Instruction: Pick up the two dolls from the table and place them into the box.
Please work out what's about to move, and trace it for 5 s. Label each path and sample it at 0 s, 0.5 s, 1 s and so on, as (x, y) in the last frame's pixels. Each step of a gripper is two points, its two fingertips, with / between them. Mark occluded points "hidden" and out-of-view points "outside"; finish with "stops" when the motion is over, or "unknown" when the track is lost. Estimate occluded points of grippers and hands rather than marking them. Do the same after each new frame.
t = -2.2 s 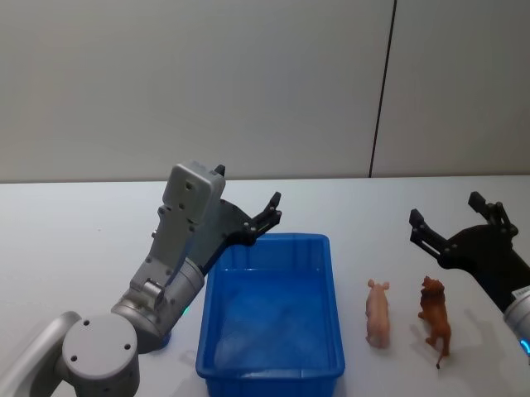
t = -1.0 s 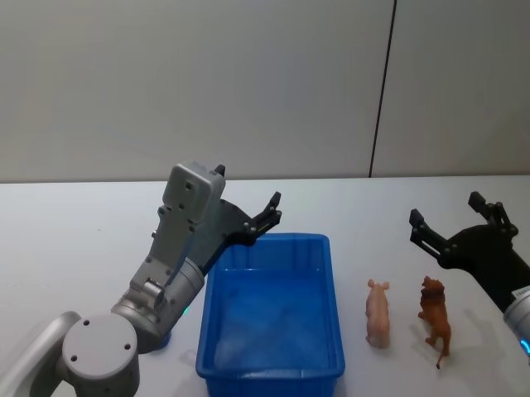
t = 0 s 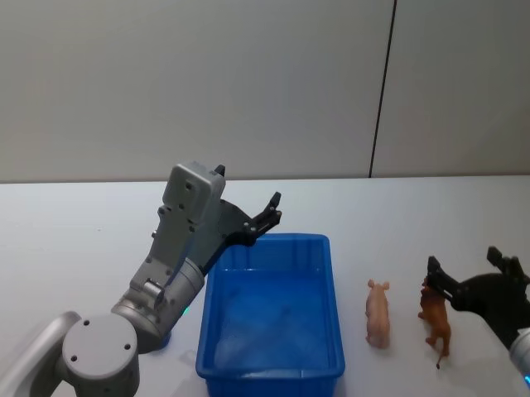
brown toy lion: (435, 315) (435, 315) (435, 315) (435, 315) (433, 308) (428, 294) (410, 262) (369, 250) (312, 259) (265, 318) (266, 318)
robot's right gripper: (431, 265)/(487, 254) (438, 298)/(493, 290) (425, 321)/(476, 313) (417, 327)/(460, 319) (423, 329)/(443, 325) (421, 313)/(436, 310) (404, 280)/(419, 275) (361, 271)/(375, 263) (307, 282)/(318, 272) (275, 288)/(300, 266) (286, 276)/(327, 247)

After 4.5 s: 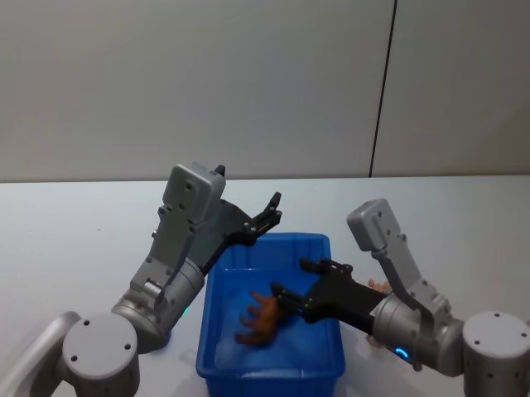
pink toy pig: (378, 313) (378, 313) (378, 313) (378, 313) (378, 313) (378, 313) (377, 312) (377, 303) (374, 280) (351, 254) (319, 264)
robot's right gripper: (275, 288)/(300, 266) (286, 276)/(327, 247) (326, 270)/(374, 246) (366, 291)/(418, 273) (367, 312)/(419, 293) (357, 324)/(406, 305) (357, 321)/(389, 309) (364, 316)/(383, 310) (366, 288)/(386, 282) (341, 263)/(361, 255) (293, 275)/(311, 265)

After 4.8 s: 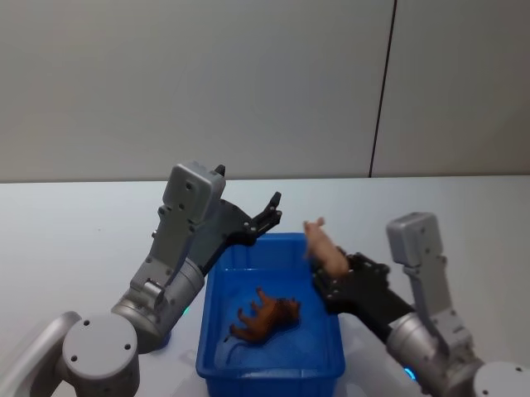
pink toy pig: (325, 250) (309, 285) (292, 320) (276, 355) stops
robot's left gripper: (222, 167)/(275, 194) (222, 167)/(275, 194) (222, 167)/(275, 194) (222, 167)/(275, 194) (222, 167)/(275, 194) (222, 167)/(275, 194) (222, 167)/(275, 194) (222, 167)/(275, 194) (220, 170)/(272, 196) (186, 191)/(239, 213) (144, 220)/(197, 238)
robot's right gripper: (313, 265)/(331, 256) (270, 286)/(299, 270) (268, 280)/(313, 254) (320, 256)/(371, 234) (371, 254)/(426, 238) (389, 255)/(445, 241) (394, 256)/(451, 242) stops

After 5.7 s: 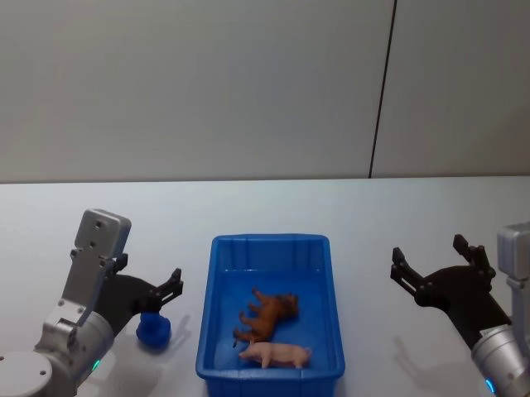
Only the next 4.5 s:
small blue toy: (153, 329) (153, 329) (153, 329) (153, 329) (152, 329) (155, 313) (175, 285) (200, 255) (233, 303) (235, 327)
robot's left gripper: (125, 255)/(176, 271) (125, 275)/(173, 290) (127, 288)/(173, 302) (133, 296)/(171, 307) (144, 303)/(161, 308) (149, 294)/(161, 297) (165, 247)/(175, 250) (195, 225)/(205, 229) (227, 237)/(243, 247) (231, 243)/(265, 268)

